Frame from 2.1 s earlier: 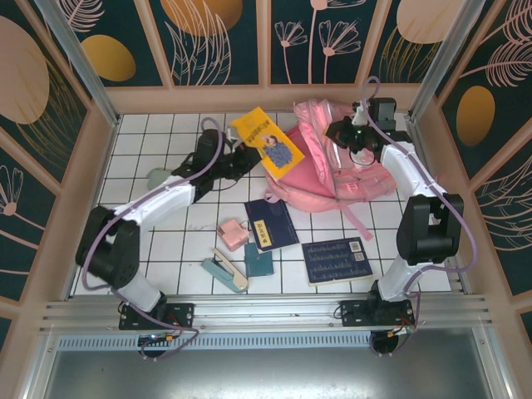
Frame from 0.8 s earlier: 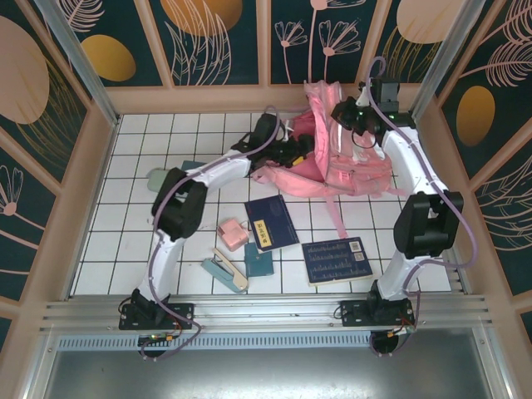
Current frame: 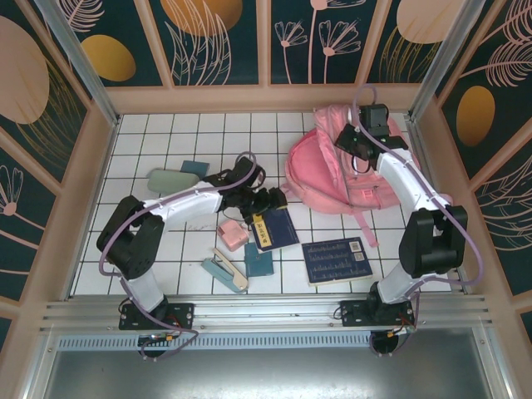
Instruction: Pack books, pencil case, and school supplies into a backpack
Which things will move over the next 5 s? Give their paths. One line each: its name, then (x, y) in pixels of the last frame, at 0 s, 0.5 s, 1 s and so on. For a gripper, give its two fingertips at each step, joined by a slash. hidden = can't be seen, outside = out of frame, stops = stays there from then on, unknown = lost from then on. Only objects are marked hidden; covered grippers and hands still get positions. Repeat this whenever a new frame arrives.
pink backpack: (347, 162) (347, 171) (347, 179) (346, 183) (346, 184) (344, 184) (341, 179) (338, 174) (335, 171) stops
navy book with yellow label: (271, 224) (269, 224) (268, 224) (268, 222) (270, 219) (271, 211) (267, 186) (263, 166) hidden hidden hidden
pink pencil sharpener: (233, 234) (225, 235) (217, 235) stops
robot's left gripper: (264, 216)/(283, 205) (241, 227)/(263, 219) (245, 230)/(265, 221) (254, 226)/(268, 217) (264, 213)/(270, 208) (263, 212)/(265, 211) (238, 193)/(240, 192) (266, 163)/(268, 162) (288, 160)/(289, 159) (328, 153)/(329, 152) (343, 164)/(350, 155)
robot's right gripper: (344, 138)/(345, 138) (327, 158)/(327, 159) (315, 184)/(316, 184) (309, 190)/(309, 190) (309, 189)/(309, 189) (310, 184)/(311, 184) (330, 149)/(330, 149) (329, 147)/(329, 147) (330, 142)/(330, 142) (326, 136)/(327, 137) (320, 132)/(320, 132)

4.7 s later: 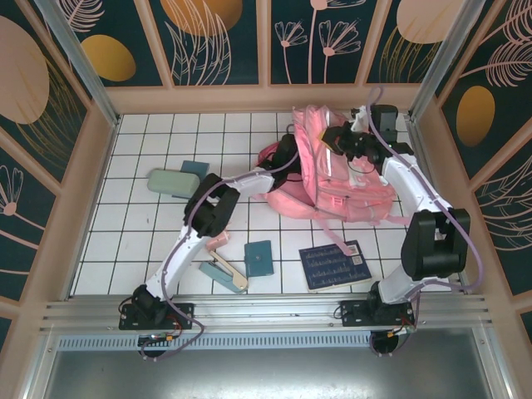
pink backpack: (330, 168) (337, 167) (343, 167) (348, 166) (350, 171) (363, 180) (372, 182) (376, 182) (379, 192) (381, 198) (381, 198)
navy book with barcode: (335, 266) (335, 266) (335, 266) (335, 266) (335, 266) (334, 266) (314, 252) (292, 238) (288, 240) stops
small teal wallet: (258, 259) (258, 259) (258, 259) (258, 259) (258, 259) (258, 259) (254, 258) (247, 256) stops
robot's left gripper: (337, 159)/(338, 158) (328, 170)/(338, 161) (287, 160)/(300, 154) (292, 194)/(310, 199) (311, 241)/(328, 255) (305, 243)/(321, 258) (296, 233)/(311, 249) (254, 214)/(274, 224) (259, 221)/(279, 220) (251, 226)/(271, 222) (263, 240)/(283, 232)
robot's right gripper: (320, 136)/(321, 136) (328, 130)/(328, 131) (346, 127)/(346, 128) (351, 136)/(352, 137) (351, 137)/(351, 138) (356, 169)/(356, 169) (358, 167)/(359, 167) (370, 162)/(370, 162) (355, 186)/(355, 186) (349, 195)/(349, 195) (346, 197)/(347, 197)

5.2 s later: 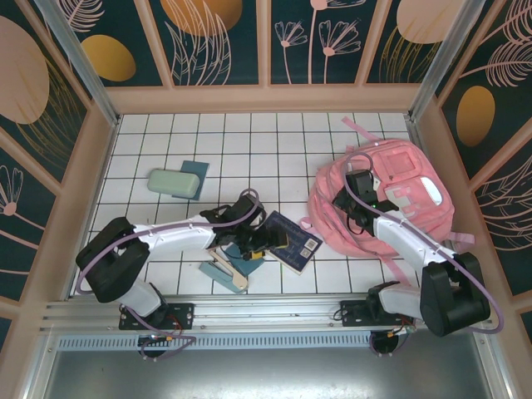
pink backpack: (381, 198) (381, 199) (380, 199) (380, 199) (381, 201) (381, 202) (381, 202) (381, 202) (381, 199) (373, 193) (357, 189)
navy book with barcode: (287, 242) (292, 242) (301, 240) (301, 240) (302, 239) (304, 238) (303, 239) (303, 239) (291, 231) (277, 198) (270, 184)
small teal wallet: (244, 256) (252, 252) (254, 230) (243, 224) stops
robot's left gripper: (265, 253)/(285, 244) (274, 253)/(293, 243) (272, 232)/(293, 224) (266, 229)/(288, 223) (275, 243)/(296, 236) (283, 237)/(299, 228) (298, 222)/(308, 214) (297, 226)/(302, 222) (286, 219)/(288, 218) (276, 186)/(278, 186) (266, 175)/(268, 175)
robot's right gripper: (346, 197)/(347, 197) (344, 199)/(345, 199) (344, 199)/(344, 200) (344, 199)/(345, 200) (344, 204)/(344, 204) (341, 207)/(342, 207) (341, 207)/(341, 207) (340, 206)/(341, 207) (348, 195)/(348, 195) (359, 168)/(360, 168) (343, 162)/(344, 162)

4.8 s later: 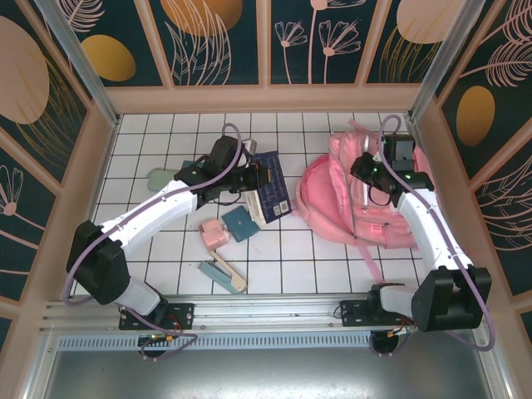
pink backpack: (368, 191) (341, 185) (330, 183) (320, 181) (324, 178) (332, 176) (338, 179) (343, 181) (349, 185) stops
navy book with barcode: (267, 189) (274, 178) (294, 178) (314, 179) hidden hidden hidden hidden hidden hidden hidden
robot's left gripper: (265, 176)/(267, 176) (267, 166)/(269, 165) (279, 167)/(281, 166) (309, 166)/(310, 164) (342, 167)/(348, 161) (319, 172)/(331, 165) (279, 161)/(294, 156) (213, 168)/(234, 155) (167, 196)/(182, 171) (170, 195)/(183, 171) (170, 188)/(183, 165)
robot's right gripper: (355, 164)/(356, 165) (329, 155)/(329, 156) (325, 149)/(325, 150) (320, 147)/(320, 147) (320, 144)/(320, 144) (340, 141)/(340, 142) (347, 145)/(347, 145) (330, 155)/(331, 155) (333, 159)/(334, 159) (334, 163)/(334, 163) (332, 164)/(333, 164)

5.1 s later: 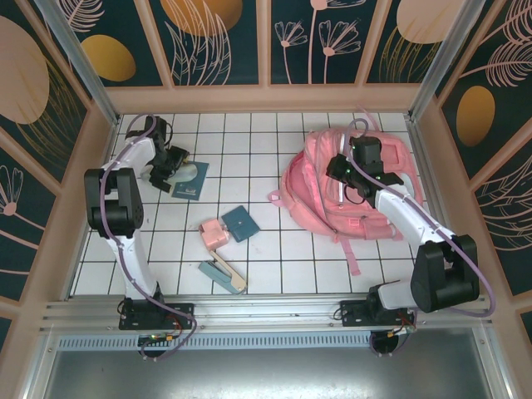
pink backpack: (352, 185) (352, 186) (348, 185) (347, 185) (347, 185) (343, 185) (335, 180) stops
navy book with barcode: hidden hidden (334, 180) (333, 180) (332, 180) (329, 181) (324, 177) stops
pale green pencil case: (170, 173) (173, 167) (174, 165) (174, 165) (171, 164) (174, 142) (234, 138) (283, 165) hidden hidden hidden
robot's left gripper: (170, 186)/(182, 163) (174, 177)/(183, 161) (174, 171)/(182, 159) (178, 176)/(187, 162) (180, 177)/(187, 168) (184, 162)/(190, 154) (246, 161)/(252, 157) (292, 190)/(297, 186) (324, 186)/(330, 182) (350, 194)/(356, 187) (359, 190)/(364, 182)
robot's right gripper: (332, 164)/(332, 164) (331, 165)/(331, 165) (332, 161)/(332, 161) (332, 161)/(332, 161) (332, 162)/(332, 162) (332, 158)/(332, 158) (339, 146)/(339, 146) (337, 146)/(338, 146) (330, 146)/(330, 146) (329, 142)/(329, 143) (329, 139)/(329, 139)

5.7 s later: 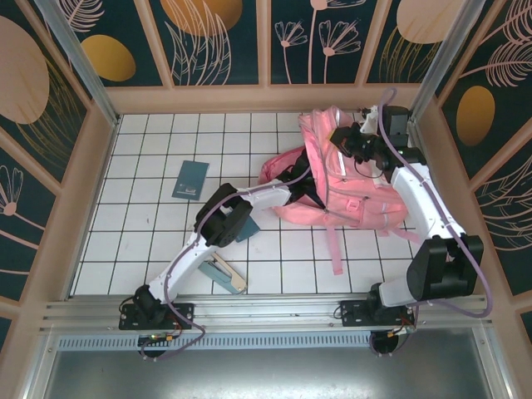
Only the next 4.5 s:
robot's left gripper: (361, 191)/(370, 176) (351, 191)/(362, 176) (336, 191)/(349, 177) (315, 189)/(332, 176) (297, 178)/(315, 166) (259, 161)/(284, 154) (195, 180)/(222, 169) (189, 218)/(218, 208) (195, 241)/(222, 229) (201, 240)/(225, 229)
robot's right gripper: (330, 136)/(330, 136) (336, 135)/(336, 135) (339, 137)/(340, 137) (341, 138)/(341, 138) (343, 138)/(343, 138) (341, 140)/(341, 140) (334, 145)/(335, 145) (328, 151)/(328, 151) stops

